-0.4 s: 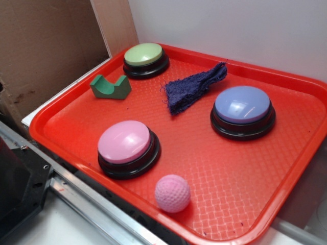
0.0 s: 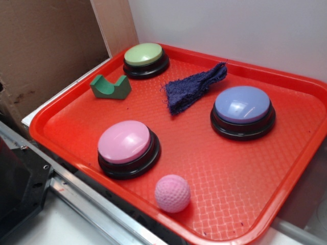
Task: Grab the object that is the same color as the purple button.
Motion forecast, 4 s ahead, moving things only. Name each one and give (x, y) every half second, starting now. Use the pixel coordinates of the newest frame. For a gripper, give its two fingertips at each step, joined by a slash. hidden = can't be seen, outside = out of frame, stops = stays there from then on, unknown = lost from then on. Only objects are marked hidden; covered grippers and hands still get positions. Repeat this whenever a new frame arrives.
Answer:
dark purple cloth: (192, 89) (192, 89) (192, 89) (192, 89) (192, 89) (192, 90) (195, 91) (188, 89) (180, 86)
robot's right gripper: outside outside/(51, 7) (106, 15)/(127, 32) (154, 51)/(176, 68) (174, 73)/(197, 88) (181, 83)/(202, 98) (185, 88)/(202, 99) (184, 90)/(199, 99) (177, 89)/(191, 98)

